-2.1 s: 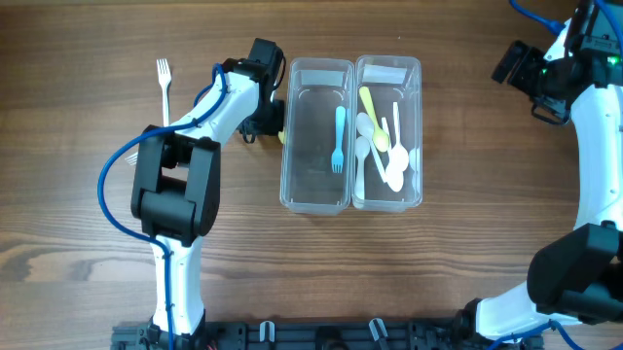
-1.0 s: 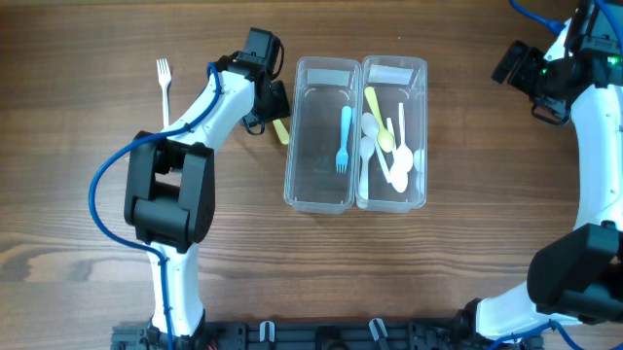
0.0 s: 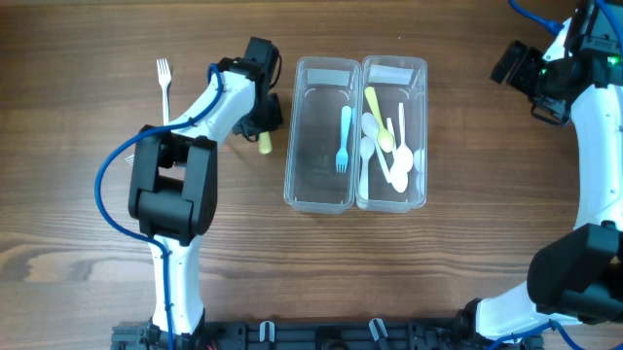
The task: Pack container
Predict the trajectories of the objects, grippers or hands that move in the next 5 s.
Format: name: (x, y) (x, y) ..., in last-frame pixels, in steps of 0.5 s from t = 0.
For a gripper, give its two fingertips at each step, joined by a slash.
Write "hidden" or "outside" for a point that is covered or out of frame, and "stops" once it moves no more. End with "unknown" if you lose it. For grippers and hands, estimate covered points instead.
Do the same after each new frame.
yellow plastic fork: (261, 118) (242, 125) (241, 124) (241, 123) (241, 123) (241, 123) (241, 125) (252, 125) (294, 122) (318, 146) (318, 149)
robot's left gripper: (257, 130)/(267, 128) (243, 137)/(245, 137) (250, 113)/(250, 113) (229, 117)/(245, 117) (232, 104)/(247, 104) (235, 105)/(251, 106) (240, 109)/(248, 110) (245, 115)/(251, 115) (301, 95)/(310, 98) (304, 115)/(333, 121) (168, 107)/(204, 109)

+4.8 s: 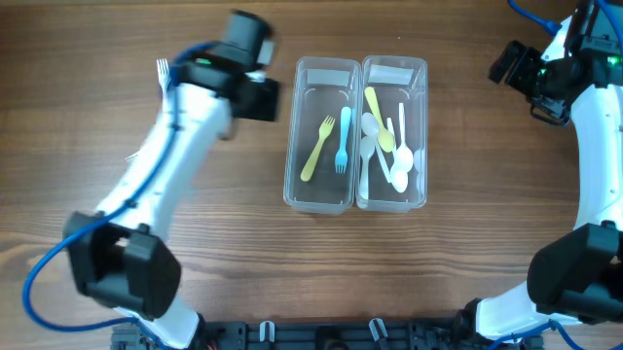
white plastic fork: (165, 95) (165, 95) (165, 95) (165, 95) (165, 95) (165, 95) (167, 101) (219, 70) (280, 116) (316, 157) (316, 158)
white plastic fork: (159, 139) (159, 139) (159, 139) (159, 139) (159, 139) (159, 139) (162, 141) (166, 150) stops
robot's left gripper: (233, 100)/(269, 106) (140, 114)/(173, 110) (152, 97)/(186, 92) (149, 89)/(182, 84) (147, 95)/(177, 92) (156, 97)/(171, 97) (170, 103)/(170, 103) (206, 62)/(206, 62) (327, 111)/(333, 112) (301, 129)/(324, 130) (178, 149)/(212, 136)

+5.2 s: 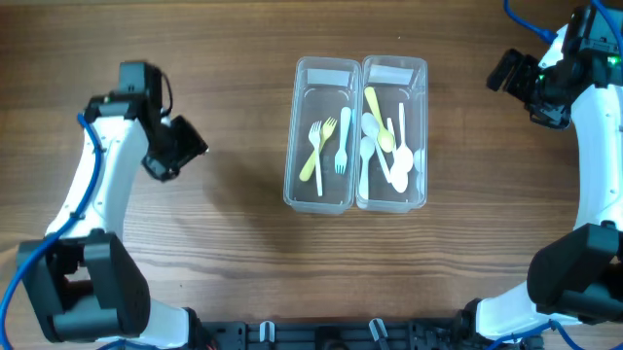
white plastic fork: (166, 153) (166, 153) (166, 153) (167, 152) (172, 153) (179, 154) (187, 156) (252, 140) (318, 138) (327, 163) (329, 165)
robot's left gripper: (180, 168)/(202, 152) (172, 170)/(178, 140) (171, 166)/(171, 137) (164, 159)/(160, 134) (171, 155)/(169, 143) (176, 161)/(176, 156) (183, 170)/(183, 170) (248, 110)/(248, 110) (323, 130)/(331, 131) (280, 119)/(323, 125) (182, 117)/(232, 108)
robot's right gripper: (490, 79)/(532, 105) (490, 79)/(532, 105) (490, 78)/(532, 105) (490, 79)/(532, 106) (490, 80)/(531, 107) (489, 81)/(531, 108) (489, 81)/(531, 108) (489, 81)/(531, 108) (489, 81)/(531, 108) (491, 84)/(524, 106) (453, 121)/(454, 121)

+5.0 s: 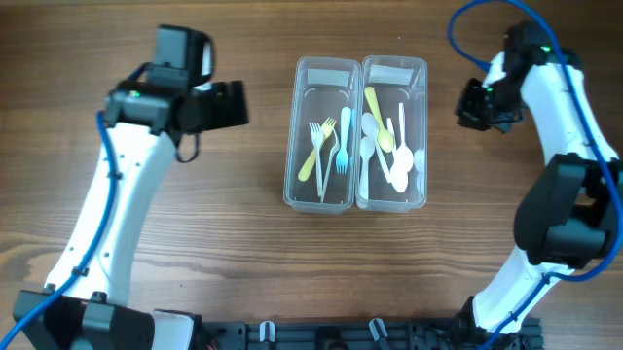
robot's left gripper: (187, 115)/(238, 107) (146, 136)/(195, 119) (130, 131)/(177, 116) (32, 165)/(108, 136) (16, 232)/(95, 197) (18, 236)/(96, 201) (18, 236)/(96, 201) (18, 236)/(96, 201) (19, 238)/(98, 204) (19, 229)/(98, 195) (74, 174)/(150, 172)
robot's right gripper: (457, 122)/(457, 122) (421, 110)/(421, 110) (441, 98)/(442, 98) (552, 50)/(589, 49) (533, 75)/(618, 74) (504, 51)/(577, 52) (525, 56)/(606, 56) (596, 125)/outside (555, 165)/outside (536, 196)/outside (536, 196)/outside

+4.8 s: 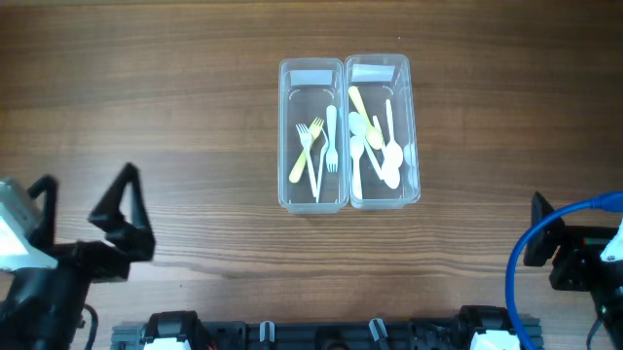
robot's left gripper: (59, 176)/(137, 168) (55, 163)/(135, 160) (54, 157)/(124, 137) (127, 187)/(174, 172) (142, 199)/(185, 184) (150, 204)/(192, 188) stops
robot's right gripper: (536, 196)/outside (536, 196)/outside (536, 196)/outside (536, 196)/outside (536, 196)/outside (536, 196)/outside (536, 196)/outside (536, 196)/outside (499, 118)/(572, 115) (446, 154)/(501, 145) (431, 193)/(481, 182)

